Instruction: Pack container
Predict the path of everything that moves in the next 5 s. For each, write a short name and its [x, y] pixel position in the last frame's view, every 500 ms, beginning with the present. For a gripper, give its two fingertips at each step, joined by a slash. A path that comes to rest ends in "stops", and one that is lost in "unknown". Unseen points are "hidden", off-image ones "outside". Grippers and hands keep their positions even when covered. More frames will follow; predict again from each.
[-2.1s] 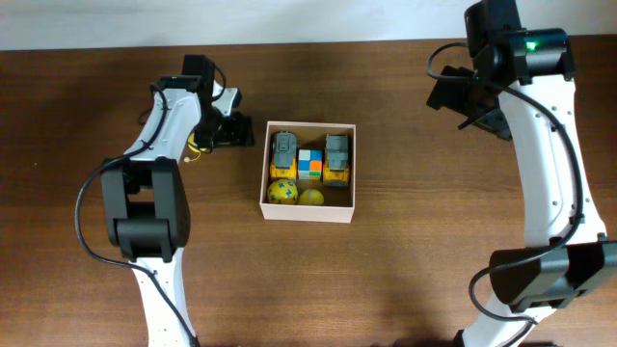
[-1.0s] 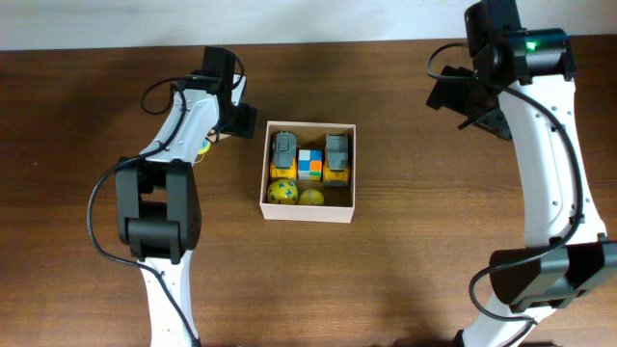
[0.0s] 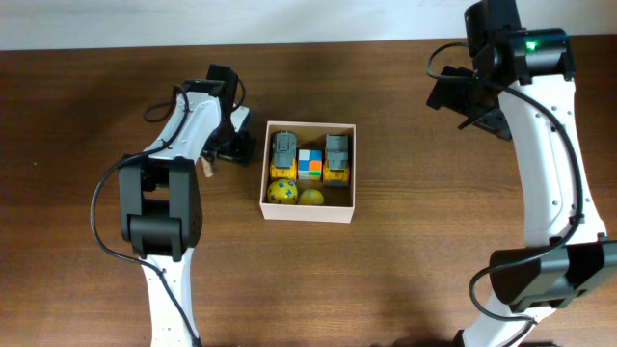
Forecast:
yellow rattle drum with wooden handle: [203, 155] [203, 155] [203, 155] [203, 155] [203, 155] [203, 155] [202, 155] [200, 157] [204, 165] [233, 117] [266, 140]
robot's left gripper: [214, 158]/[247, 166] [213, 156]/[247, 162] [193, 151]/[236, 149] [175, 168]/[216, 158] [189, 175]/[219, 170] [193, 167]/[214, 163] [197, 164]/[208, 162] [201, 165]/[205, 165] [207, 171]/[211, 170] [232, 128]/[236, 129] [291, 170]/[294, 173]

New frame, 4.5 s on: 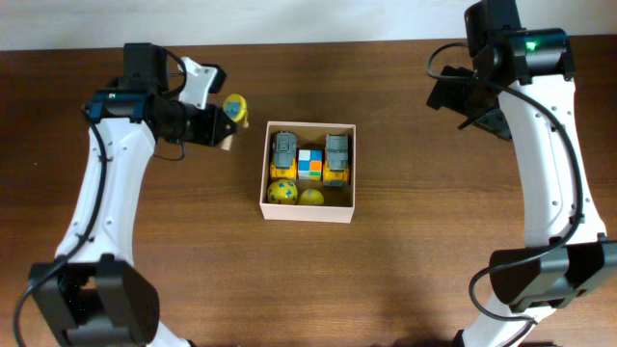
yellow rattle drum with wooden handle: [233, 117] [266, 140] [298, 162] [307, 182] [304, 190] stops
robot's left gripper: [232, 128]/[236, 129] [291, 170]/[294, 173] [299, 177]/[301, 181] [299, 179]/[307, 190] [298, 174]/[315, 197] [304, 165]/[322, 186] [229, 139]/[279, 163] [200, 171]/[254, 195] [196, 159]/[250, 183] [134, 112]/[205, 124] [154, 181]/[214, 189]

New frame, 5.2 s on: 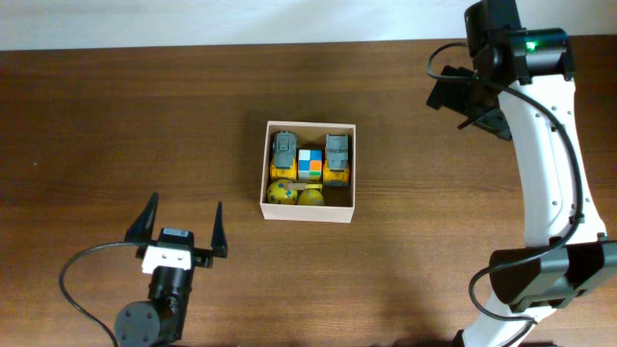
robot's left gripper: [157, 193]/[216, 201] [169, 209]/[223, 217] [176, 216]/[228, 225] stops
robot's right gripper: [440, 106]/[489, 128] [440, 106]/[489, 128] [440, 106]/[489, 128] [440, 106]/[489, 128] [440, 106]/[489, 128] [481, 98]/[539, 128] [513, 147]/[577, 173] [483, 210]/[538, 230] [442, 218]/[493, 220] [438, 213]/[487, 214] [436, 214]/[486, 215]

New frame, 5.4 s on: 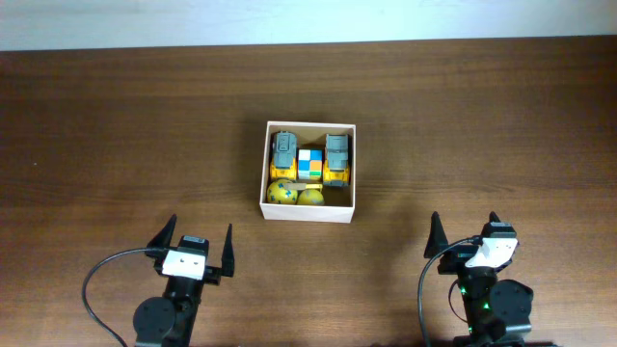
robot's left gripper: [176, 216]/[228, 225] [176, 216]/[228, 225] [176, 216]/[228, 225] [170, 217]/[222, 223] [168, 218]/[220, 223] [168, 218]/[220, 223] [168, 218]/[220, 223] [163, 218]/[215, 222] [148, 221]/[202, 220] stops

